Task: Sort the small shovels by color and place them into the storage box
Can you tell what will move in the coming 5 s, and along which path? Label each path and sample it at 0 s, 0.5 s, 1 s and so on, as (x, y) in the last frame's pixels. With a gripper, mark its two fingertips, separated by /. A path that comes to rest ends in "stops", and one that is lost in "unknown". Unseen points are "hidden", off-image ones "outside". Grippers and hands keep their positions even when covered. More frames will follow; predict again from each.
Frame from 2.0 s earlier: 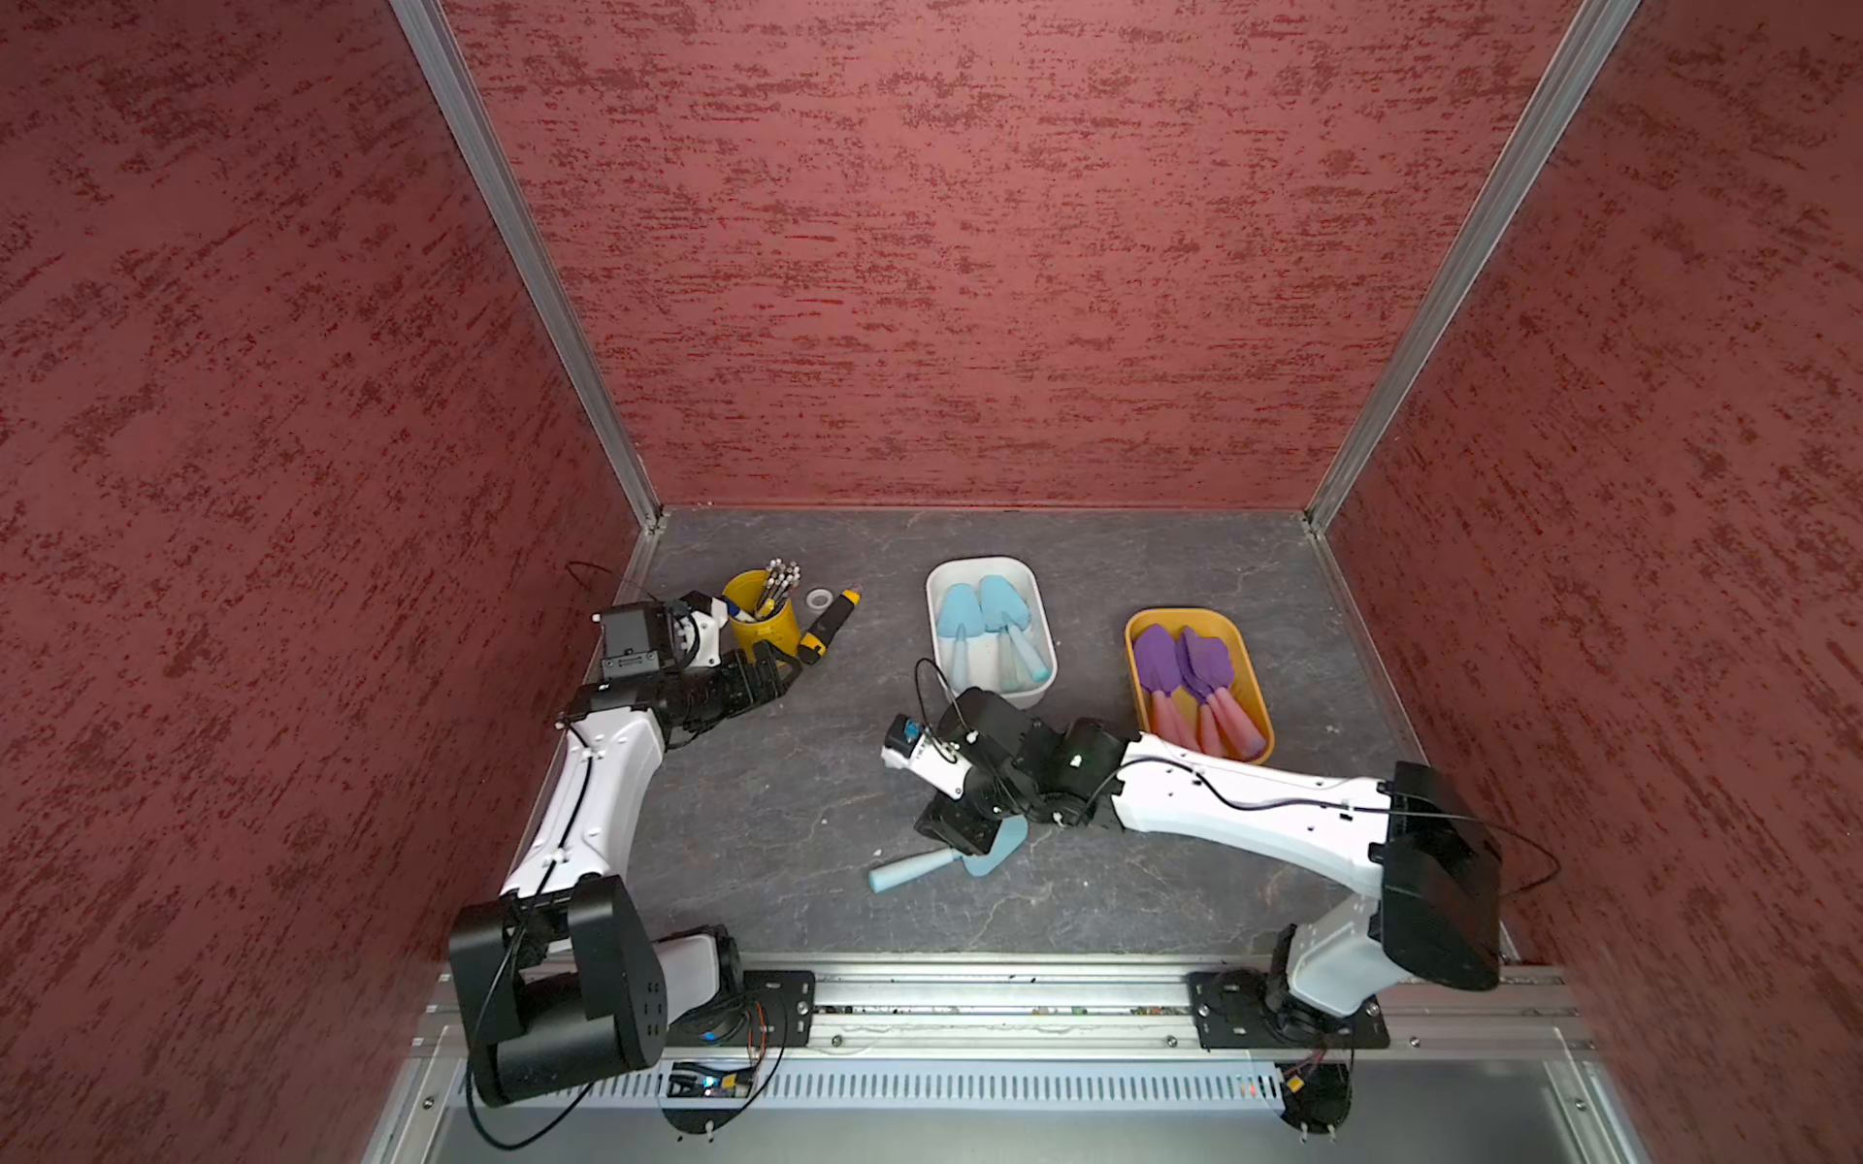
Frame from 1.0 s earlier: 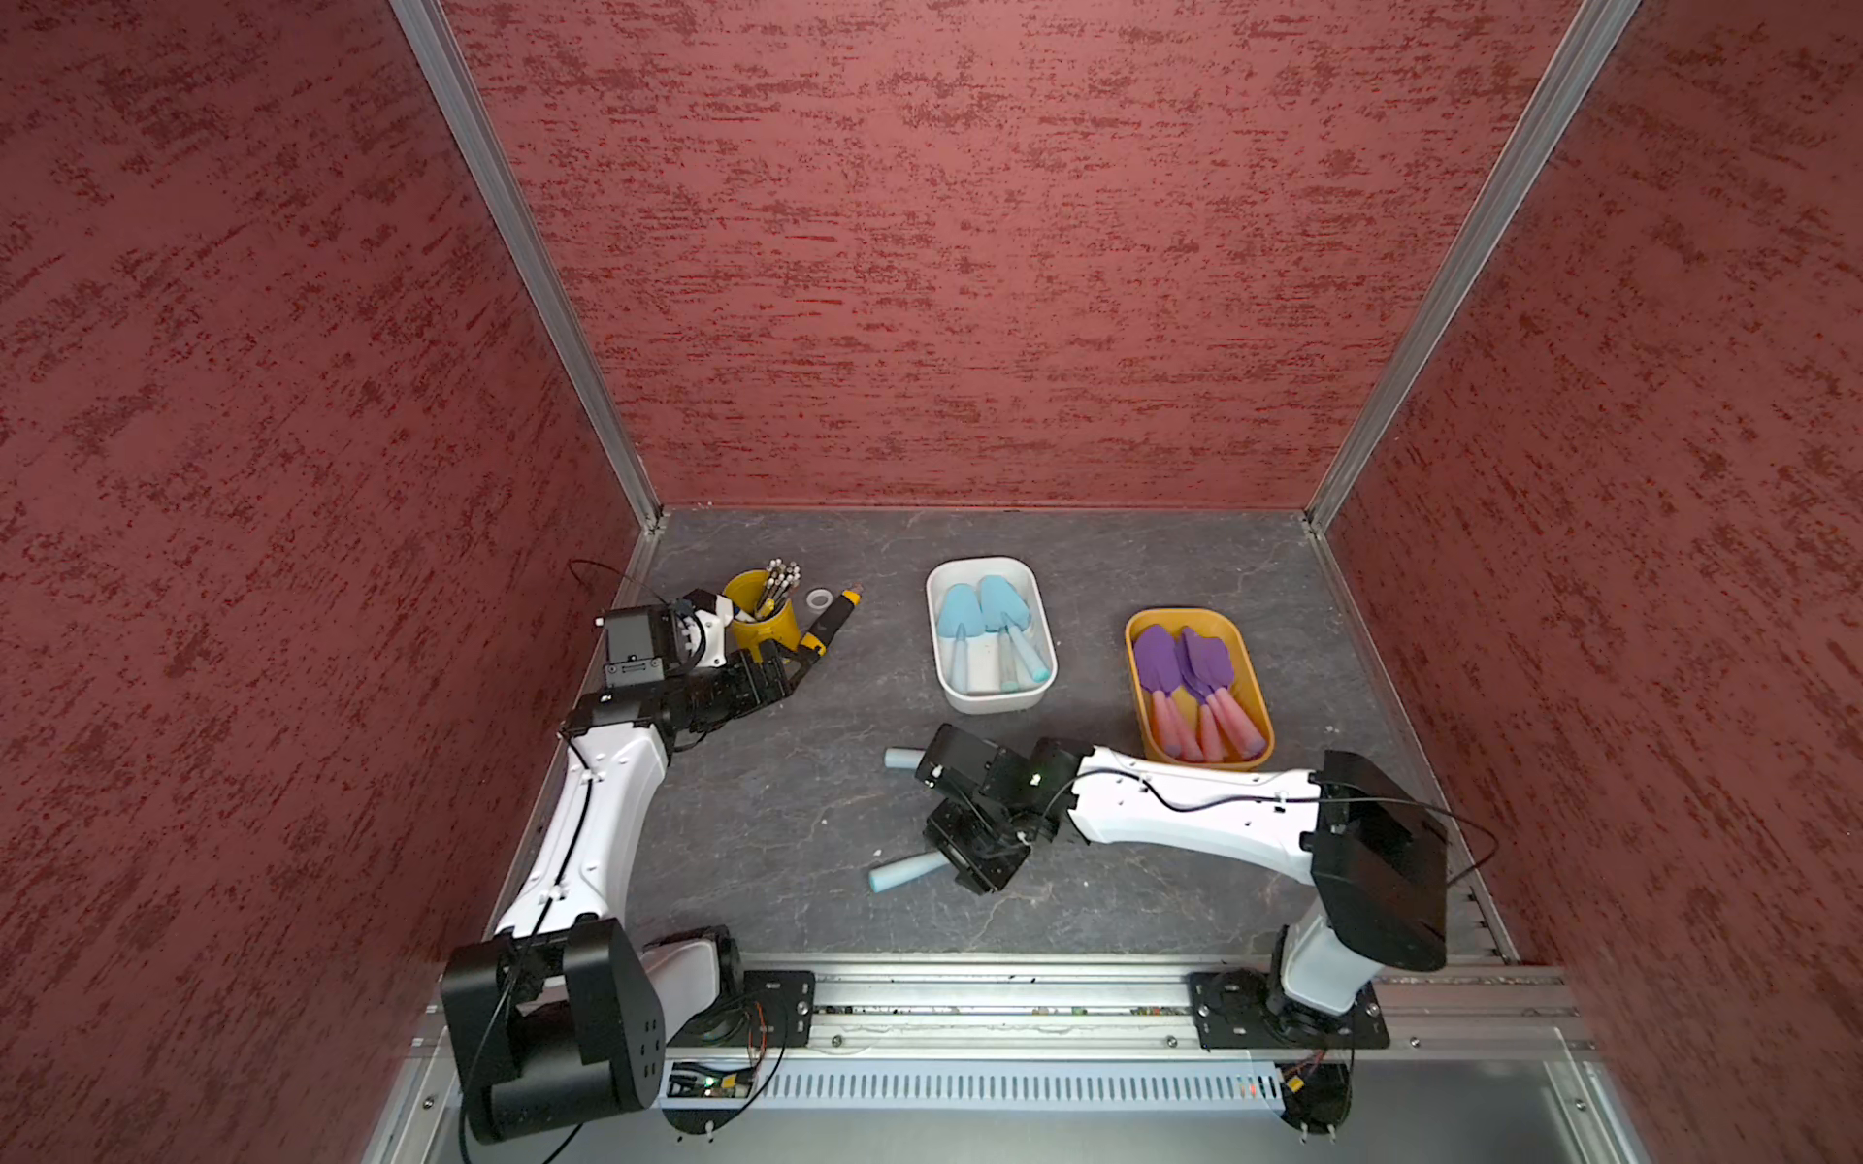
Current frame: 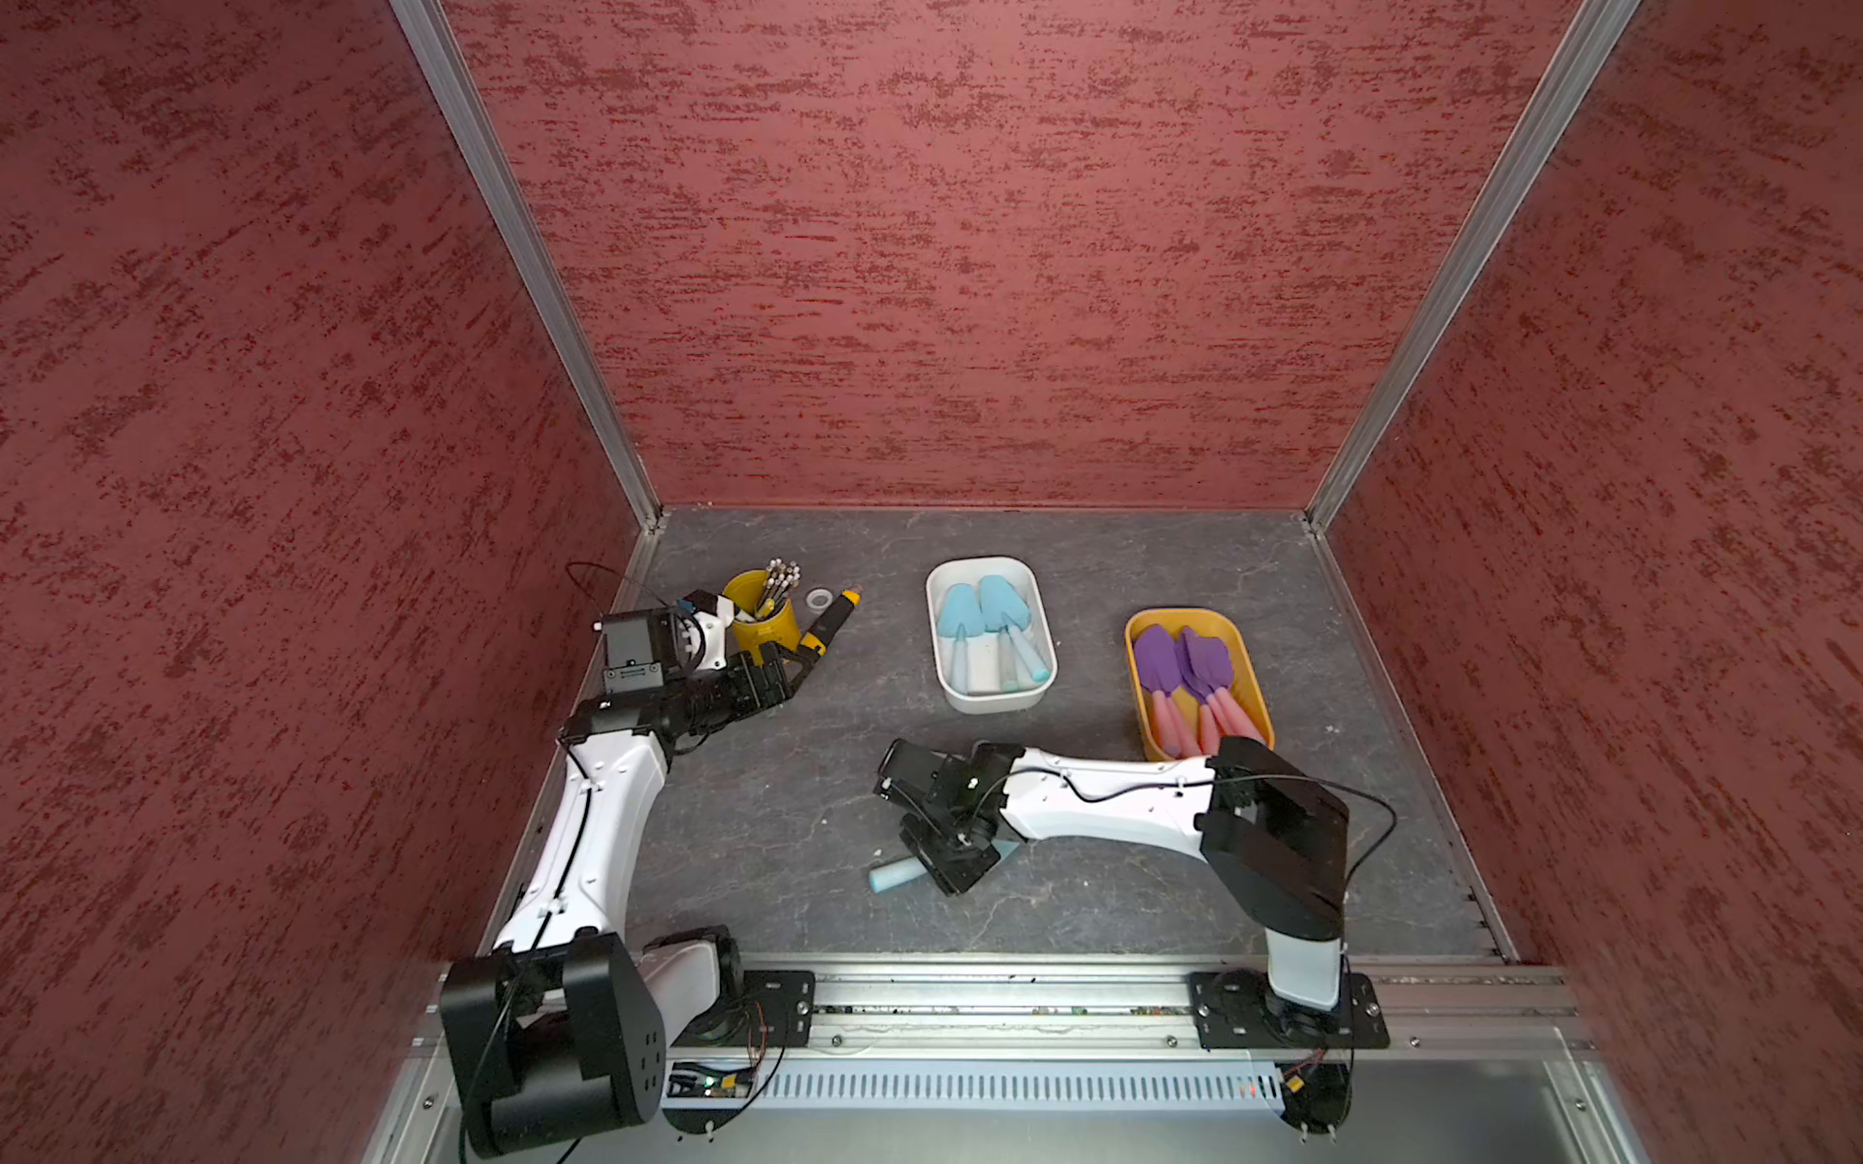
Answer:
light blue shovel: (952, 856) (951, 858) (949, 860) (964, 857) (989, 849) (1000, 814) (988, 738) (978, 670) (975, 629) stops
robot's left gripper: (759, 689)/(810, 665) (760, 691)/(811, 667) (760, 692)/(811, 668) (772, 694)/(822, 670) (805, 699)/(855, 681) (815, 697)/(864, 682) (818, 662)/(871, 653) (848, 613)/(904, 610) (843, 611)/(901, 606) (835, 613)/(893, 608) (841, 628)/(898, 621)
robot's right gripper: (921, 850)/(942, 878) (930, 847)/(947, 872) (937, 855)/(945, 866) (980, 868)/(988, 879) (1021, 862)/(1031, 872) (977, 807)/(990, 809) (969, 756)/(981, 751) (967, 668)/(979, 666) (975, 637)/(985, 638) (966, 637)/(975, 639) (964, 618)/(973, 620)

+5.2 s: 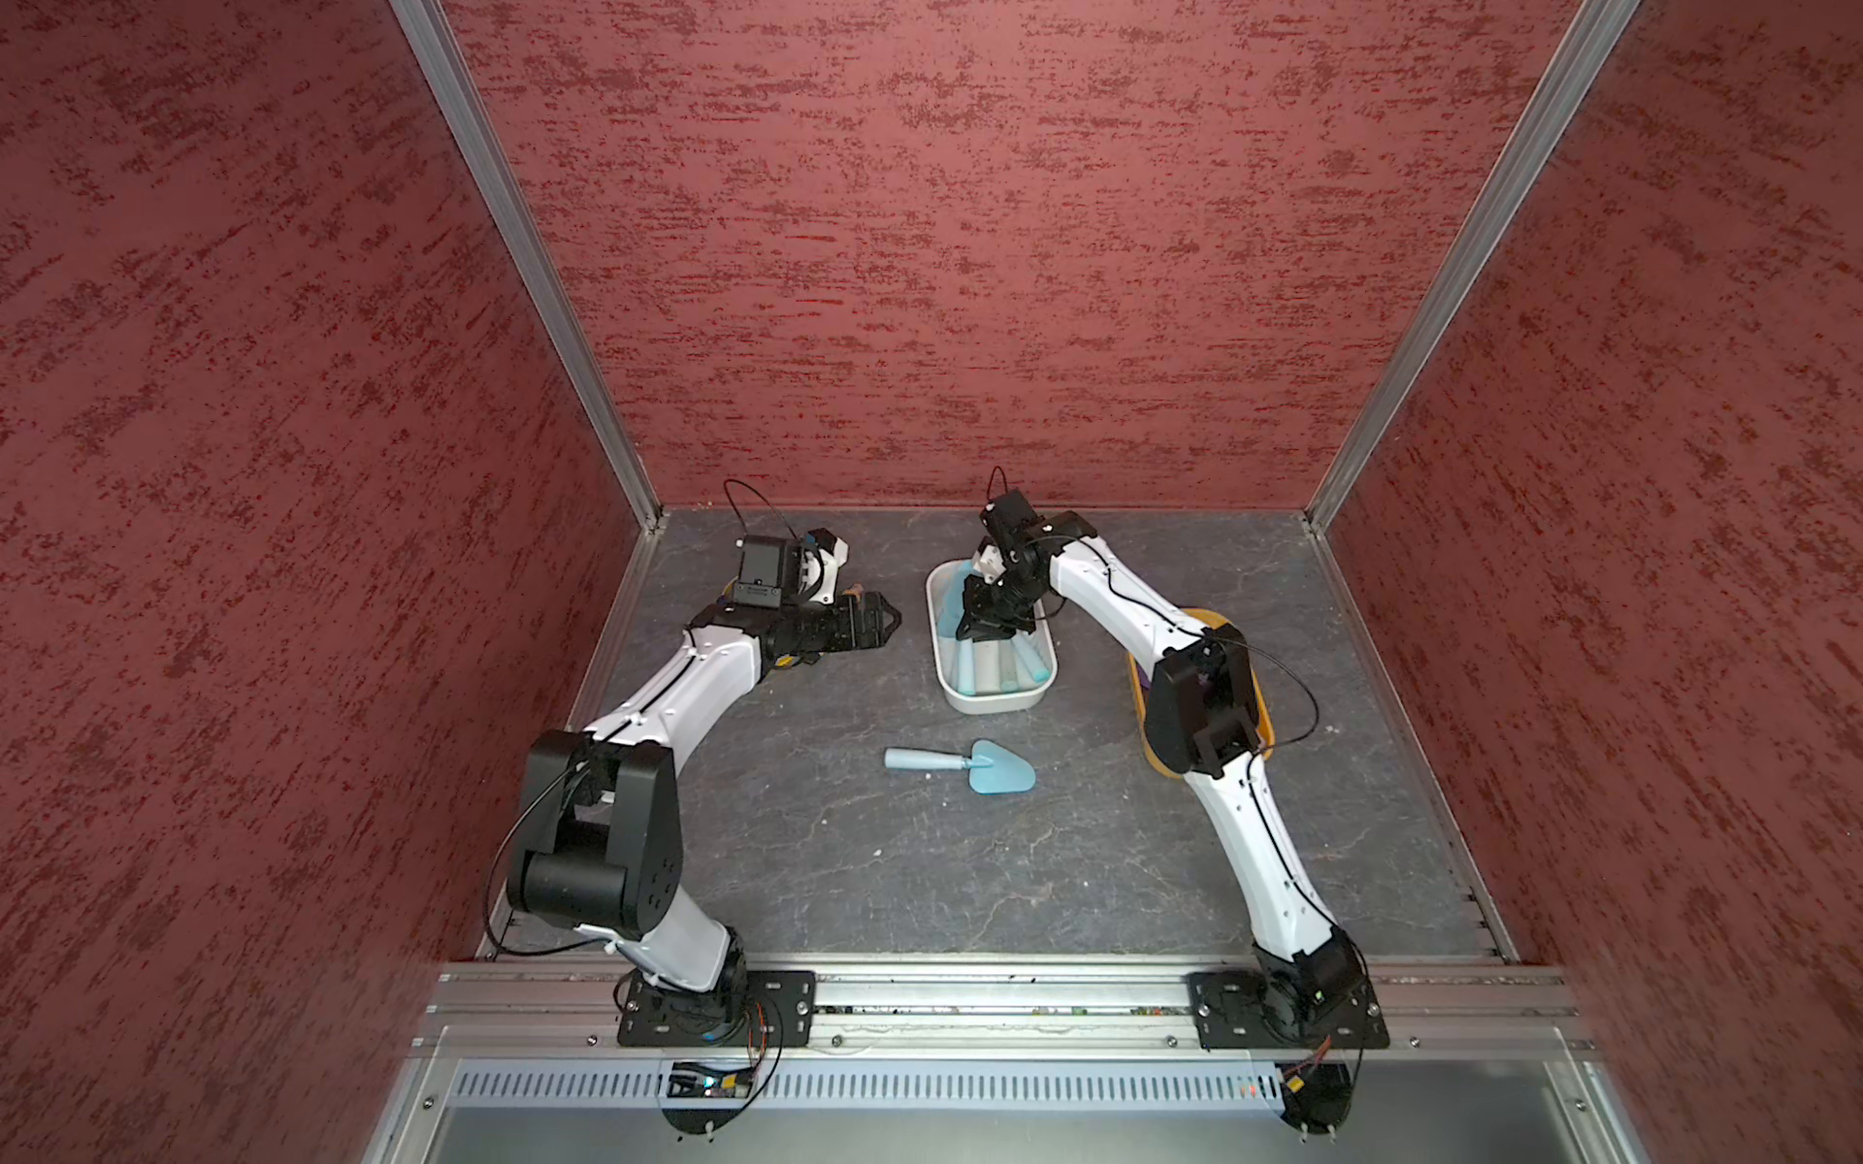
robot's left gripper: (842, 625)/(898, 619) (842, 624)/(898, 618) (842, 626)/(898, 620) (841, 627)/(898, 620) (842, 628)/(898, 623) (860, 647)/(910, 648) (888, 708)/(935, 718) (911, 739)/(960, 755) (931, 763)/(974, 800) (952, 762)/(973, 809) (955, 762)/(964, 788)
robot's right gripper: (965, 632)/(975, 634) (961, 636)/(970, 639) (956, 639)/(966, 643) (952, 636)/(969, 643) (952, 629)/(975, 637) (982, 603)/(1008, 609) (1019, 686)/(1041, 692) (1020, 706)/(1043, 709) (1026, 702)/(1048, 705) stops

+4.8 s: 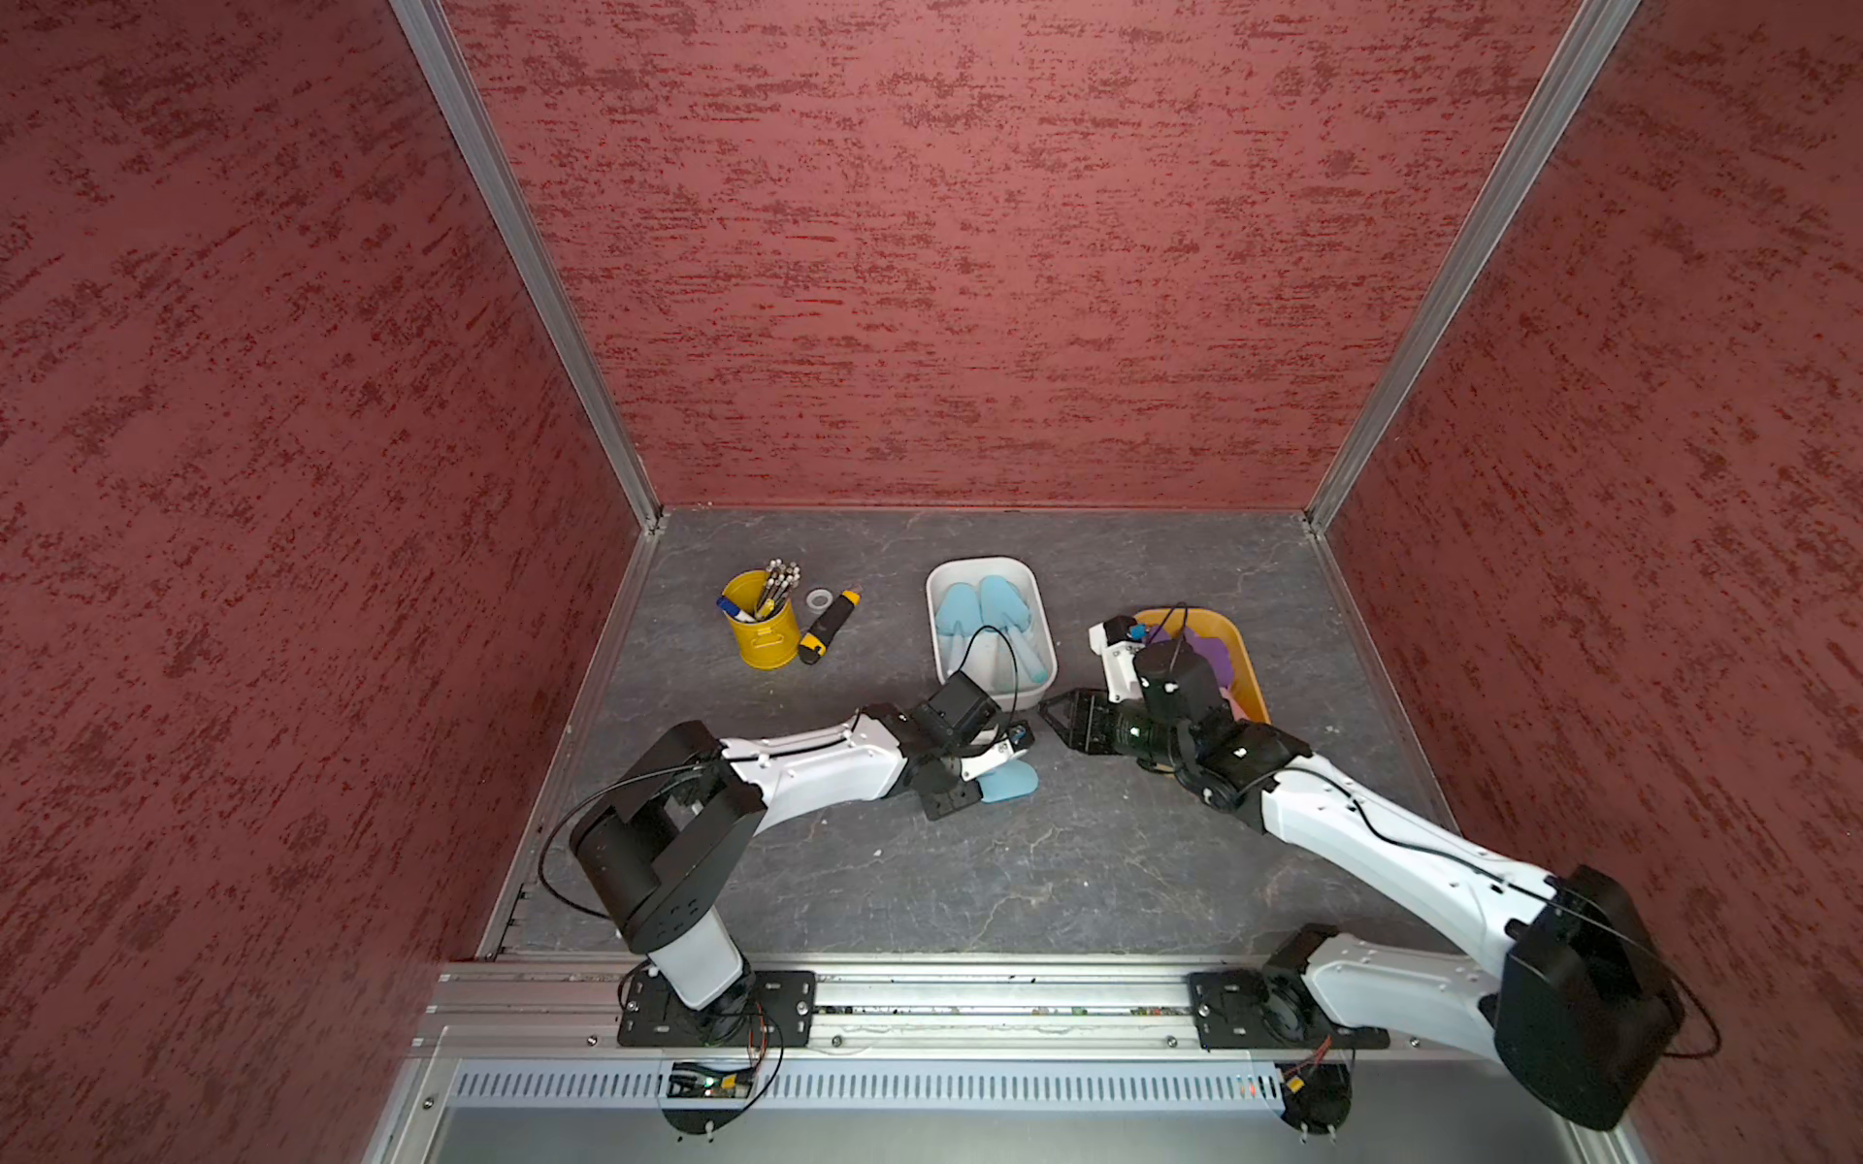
light blue shovel: (967, 780) (967, 782) (969, 785) (958, 705) (952, 652) (954, 637) (955, 631) (962, 629) (982, 624) stops
robot's left gripper: (952, 762)/(965, 795) (956, 769)/(963, 789) (959, 774)/(963, 787) (966, 682)/(974, 689) (950, 661)/(954, 659) (953, 638)/(955, 636) (955, 633)/(956, 632) (940, 642)/(950, 633) (861, 646)/(908, 638) (839, 652)/(891, 647) (834, 650)/(886, 644)
robot's right gripper: (1039, 708)/(1062, 710) (1038, 709)/(1062, 710) (1044, 703)/(1068, 704) (1067, 668)/(1098, 665) (977, 690)/(998, 685) (946, 683)/(962, 678) (937, 668)/(941, 666) (955, 678)/(962, 676) (989, 649)/(1003, 649) stops

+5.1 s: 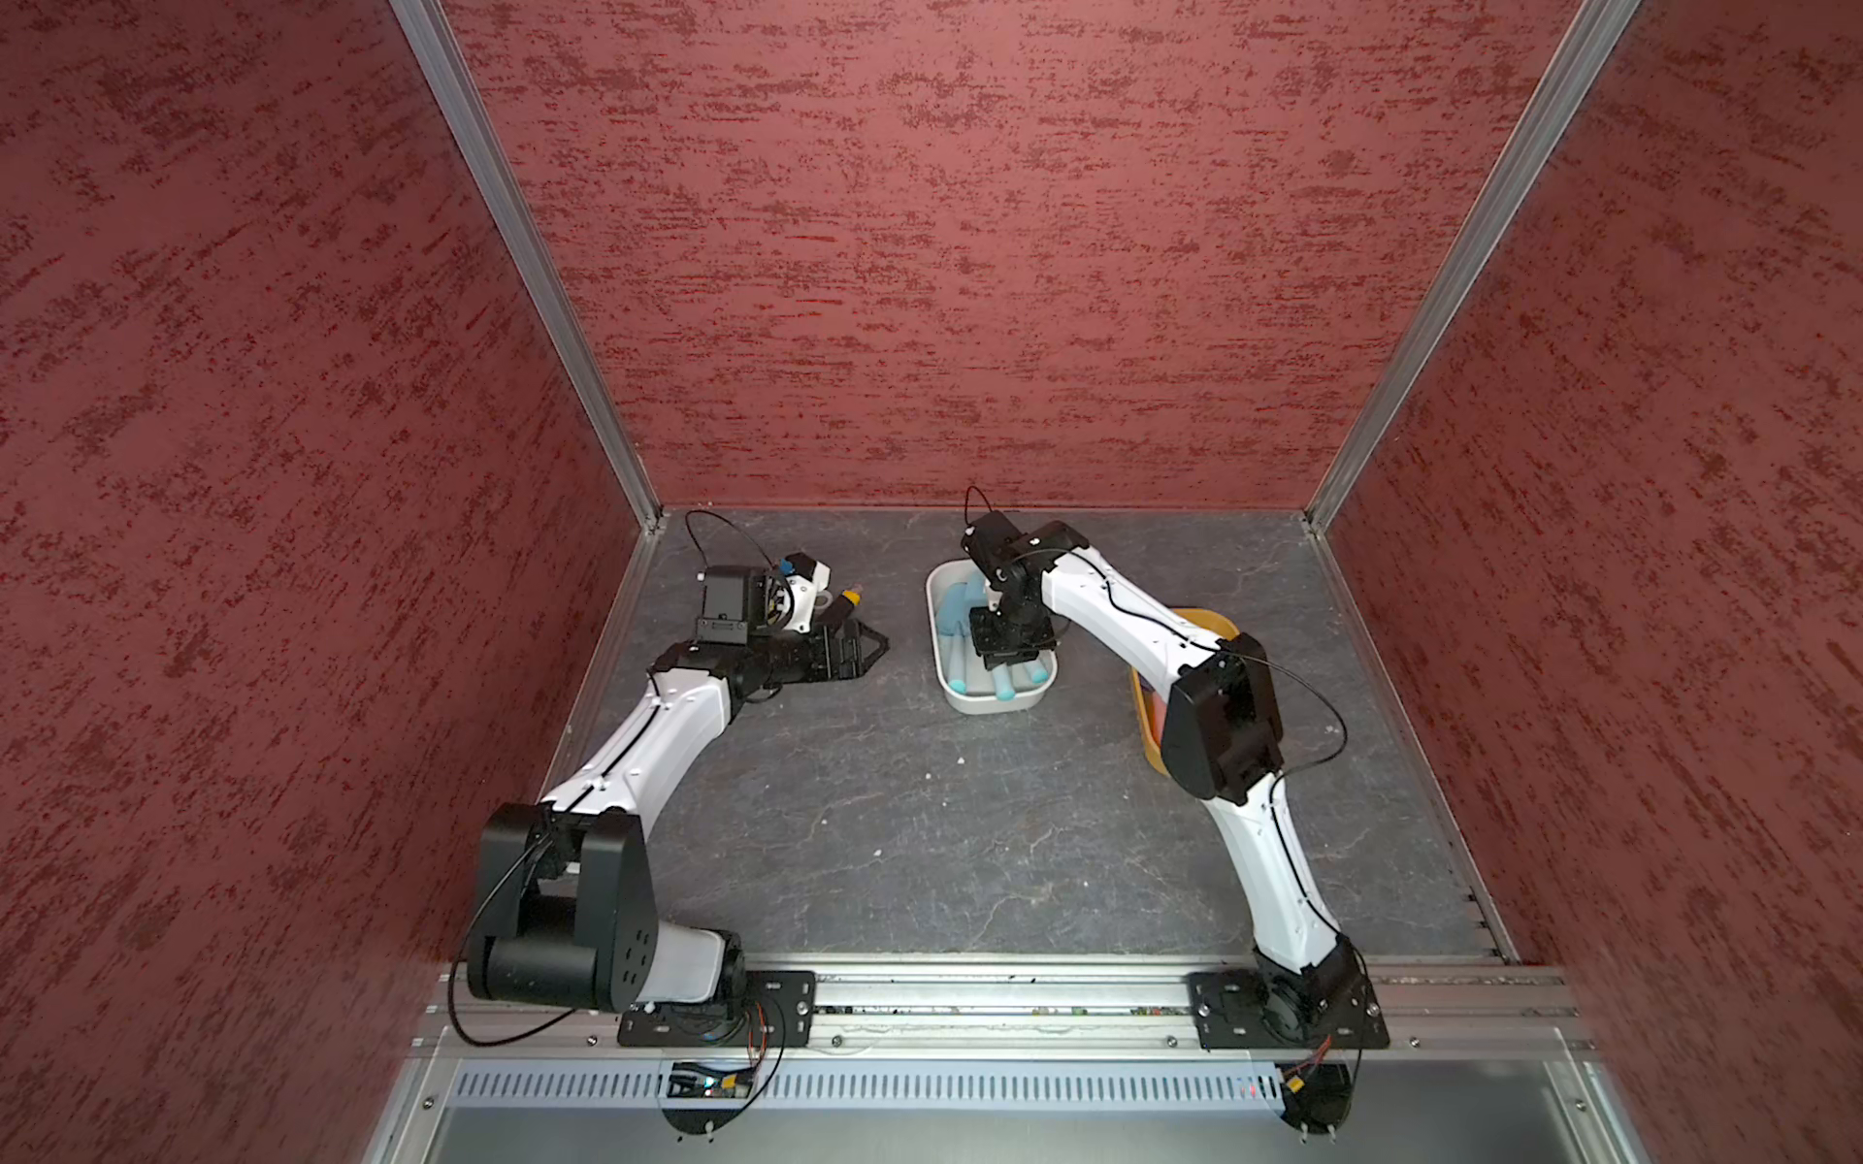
robot's left gripper: (834, 650)/(886, 644) (831, 651)/(883, 645) (830, 652)/(881, 646) (829, 652)/(881, 645) (828, 652)/(880, 645) (819, 629)/(874, 636) (769, 674)/(831, 685) (737, 659)/(802, 663) (728, 642)/(797, 638) stops
robot's right gripper: (993, 661)/(1007, 660) (986, 657)/(999, 656) (984, 659)/(997, 659) (983, 662)/(998, 662) (977, 660)/(1003, 661) (1030, 603)/(1069, 598) (1171, 627)/(1247, 630) (1192, 667)/(1265, 670) (1173, 662)/(1241, 660) stops

